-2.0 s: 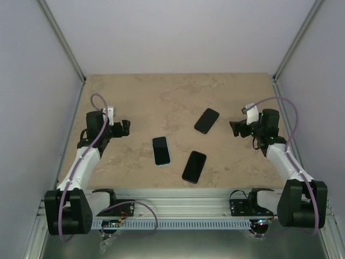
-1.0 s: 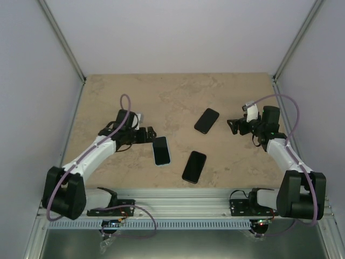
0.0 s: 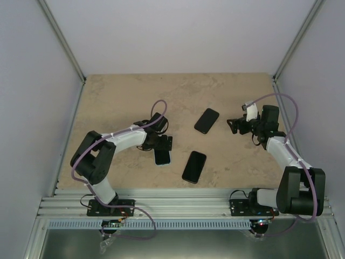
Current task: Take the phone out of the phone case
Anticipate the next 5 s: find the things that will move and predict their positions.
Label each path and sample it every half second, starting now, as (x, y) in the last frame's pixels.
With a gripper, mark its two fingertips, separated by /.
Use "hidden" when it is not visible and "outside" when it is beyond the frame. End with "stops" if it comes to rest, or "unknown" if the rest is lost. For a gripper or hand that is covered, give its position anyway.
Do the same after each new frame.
light blue phone case: (162, 151) (168, 151) (168, 148) (171, 133) (174, 127) (174, 128) (174, 128) (173, 127) (173, 125) (175, 118) (181, 115)
black phone: (162, 151) (168, 151) (168, 148) (171, 133) (174, 127) (174, 128) (174, 128) (173, 127) (173, 125) (175, 118) (181, 115)
robot's left gripper: (153, 146)/(171, 147) (161, 144)/(176, 150) (161, 141)/(176, 146) (160, 123)/(175, 126) (160, 121)/(170, 122) (160, 127)/(178, 131) (164, 129)/(182, 133) (165, 131)/(181, 134) (164, 129)/(179, 132) (164, 122)/(179, 123) (171, 121)/(186, 123)
robot's right gripper: (228, 121)/(244, 116) (227, 121)/(243, 115) (225, 112)/(240, 105) (205, 111)/(216, 104) (187, 127)/(196, 118) (190, 122)/(202, 113) (196, 117)/(208, 110) (197, 115)/(210, 109) (198, 114)/(209, 110) (193, 110)/(202, 114) (185, 112)/(191, 116)

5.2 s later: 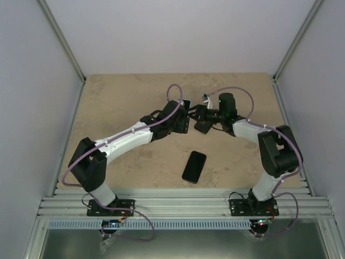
light blue phone case: (183, 113) (184, 112) (185, 107) (188, 103) (191, 105) (192, 110) (191, 113) stops
black phone: (183, 113) (184, 112) (185, 107) (188, 103) (191, 105) (192, 110) (191, 113) stops
robot's left gripper: (172, 119)/(188, 123) (172, 118)/(188, 123) (172, 114)/(190, 121) (169, 111)/(183, 123) (164, 123)/(175, 138) (163, 118)/(173, 134) (164, 118)/(174, 132) (165, 118)/(175, 132) stops
robot's right gripper: (185, 112)/(189, 115) (186, 109)/(187, 110) (187, 105)/(187, 106) (195, 97)/(195, 97) (198, 98)/(198, 97) (197, 104)/(196, 103) (196, 107)/(195, 106) stops

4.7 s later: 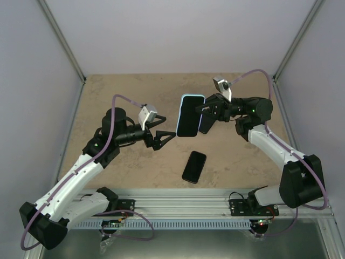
light blue phone case: (190, 115) (190, 115) (190, 115) (190, 115) (190, 114) (188, 115) (184, 115) (180, 115) (174, 113) (172, 112) (170, 111)
black phone: (190, 115) (190, 115) (190, 115) (190, 115) (190, 114) (188, 115) (184, 115) (180, 115) (174, 113) (172, 111) (170, 110)
robot's left gripper: (166, 119)/(176, 135) (166, 121)/(175, 136) (168, 123)/(175, 138) (167, 120)/(176, 134) (166, 118)/(174, 128) (173, 124)/(176, 129) (176, 127)/(176, 127) (174, 128)/(174, 128) (168, 126)/(168, 126) (167, 123)/(167, 123) (166, 121)/(166, 120)
robot's right gripper: (196, 109)/(195, 108) (196, 109)/(195, 108) (196, 109)/(195, 108) (195, 109)/(194, 108) (196, 108)/(195, 107) (192, 110)/(191, 109) (189, 109)/(188, 108) (186, 109)/(184, 107) (188, 98)/(191, 94) (191, 95)/(203, 82) (178, 114)/(186, 94)

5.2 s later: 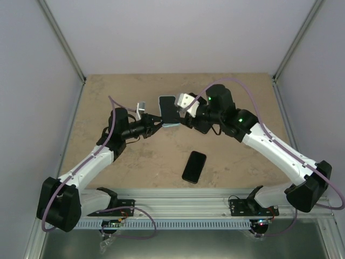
light blue phone case: (169, 111) (169, 110) (168, 109) (167, 108) (167, 109) (167, 110) (166, 112) (165, 111) (167, 109) (178, 109) (190, 114)
black phone: (169, 110) (169, 110) (168, 109) (167, 107) (167, 108) (167, 109) (168, 111) (169, 108) (175, 101) (186, 92) (192, 88)
robot's left gripper: (166, 120)/(166, 120) (166, 120)/(166, 119) (166, 119)/(166, 118) (165, 118)/(165, 117) (165, 118)/(165, 118) (164, 118)/(165, 118) (164, 119)/(164, 118) (161, 121)/(162, 121) (163, 119)/(164, 119) (173, 117)/(174, 116) (183, 121)/(184, 121)
robot's right gripper: (173, 117)/(179, 101) (167, 122)/(170, 109) (167, 123)/(169, 113) (167, 122)/(169, 112) (166, 121)/(169, 111) (168, 119)/(169, 113) (169, 113)/(169, 112) (169, 105)/(169, 104) (178, 99)/(179, 97) (192, 89)/(193, 87) (195, 88)/(196, 87)

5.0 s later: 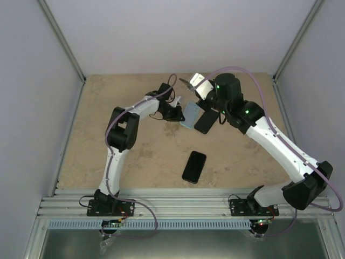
light blue phone case: (190, 114) (202, 117) (207, 119) (181, 105) (164, 103) (159, 104) (160, 110) (160, 111) (160, 113) (160, 113) (161, 117)
black phone: (191, 89) (197, 85) (200, 82) (195, 90) (186, 105) (184, 113) (184, 120) (184, 123) stops
black phone: (206, 121) (216, 123) (229, 129) stops
robot's left gripper: (183, 121)/(184, 121) (196, 121)/(197, 121) (201, 130)/(202, 130) (176, 114)/(176, 114) (156, 110)/(157, 110) (154, 114)/(155, 113) (155, 118)/(156, 118) (155, 119)/(156, 119) (156, 121)/(157, 120) (156, 120)/(157, 120) (156, 127)/(157, 126)
robot's right gripper: (195, 88)/(196, 87) (200, 85)/(201, 84) (203, 83)/(204, 82) (198, 89)/(199, 88) (188, 109)/(188, 107) (183, 115)/(183, 114) (183, 122)/(183, 121) (183, 127)/(183, 125) (181, 132)/(183, 126) (179, 137)/(181, 126) (173, 129)/(181, 111)

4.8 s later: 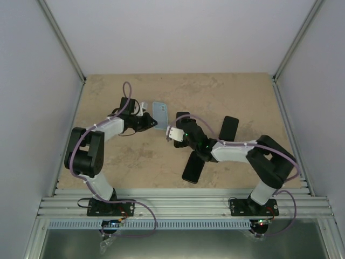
light blue phone case: (160, 115) (163, 120) (164, 122) (170, 122) (171, 124) stops
robot's left gripper: (156, 124)/(157, 123) (157, 128)/(158, 127) (159, 130)/(160, 129) (167, 130)/(168, 129) (165, 133)/(172, 130) (156, 128)/(170, 125) (148, 116)/(164, 115) (145, 114)/(162, 114) (145, 116)/(162, 116) stops
robot's right gripper: (175, 136)/(180, 118) (186, 116)/(198, 98) (202, 109)/(218, 95) (203, 109)/(219, 96) (206, 108)/(222, 96) (217, 101)/(237, 97) (227, 120)/(247, 121) (224, 129)/(242, 133) (223, 131)/(240, 135) (222, 128)/(239, 132) (222, 127)/(240, 131)

